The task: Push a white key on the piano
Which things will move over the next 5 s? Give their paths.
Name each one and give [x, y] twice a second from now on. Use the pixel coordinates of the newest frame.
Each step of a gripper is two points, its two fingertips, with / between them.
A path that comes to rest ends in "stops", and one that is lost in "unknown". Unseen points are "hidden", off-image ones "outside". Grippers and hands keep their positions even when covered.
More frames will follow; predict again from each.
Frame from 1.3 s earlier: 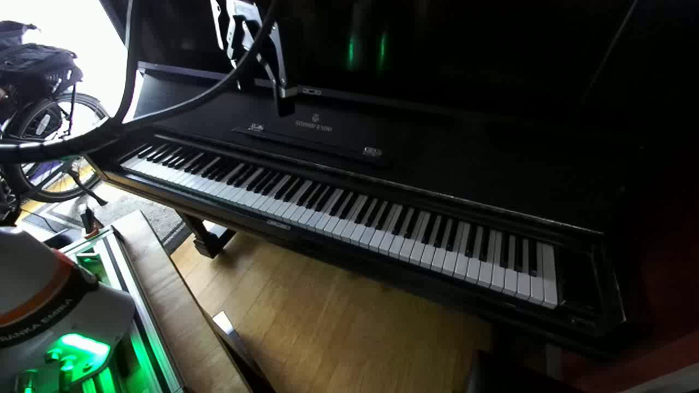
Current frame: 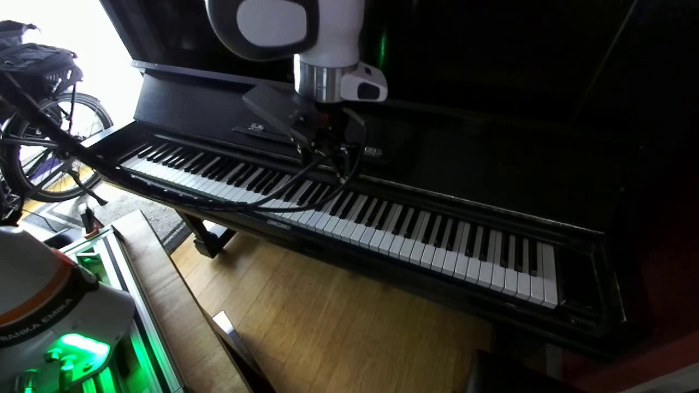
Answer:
gripper: [341, 192]/[310, 169] [351, 199]/[320, 177] [358, 197]/[325, 178] [374, 217]/[340, 207] [374, 233]/[362, 230] [386, 237]/[385, 237] [393, 242]/[393, 241] [397, 245]/[397, 245] stops

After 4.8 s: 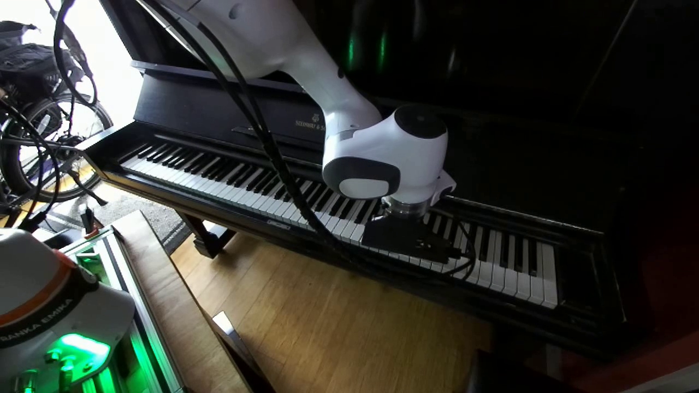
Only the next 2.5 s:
gripper: [398, 249]/[397, 249] [398, 249]/[398, 249] [399, 249]/[399, 248] [405, 241]/[404, 241] [421, 232]/[402, 228] [438, 218]/[394, 210]

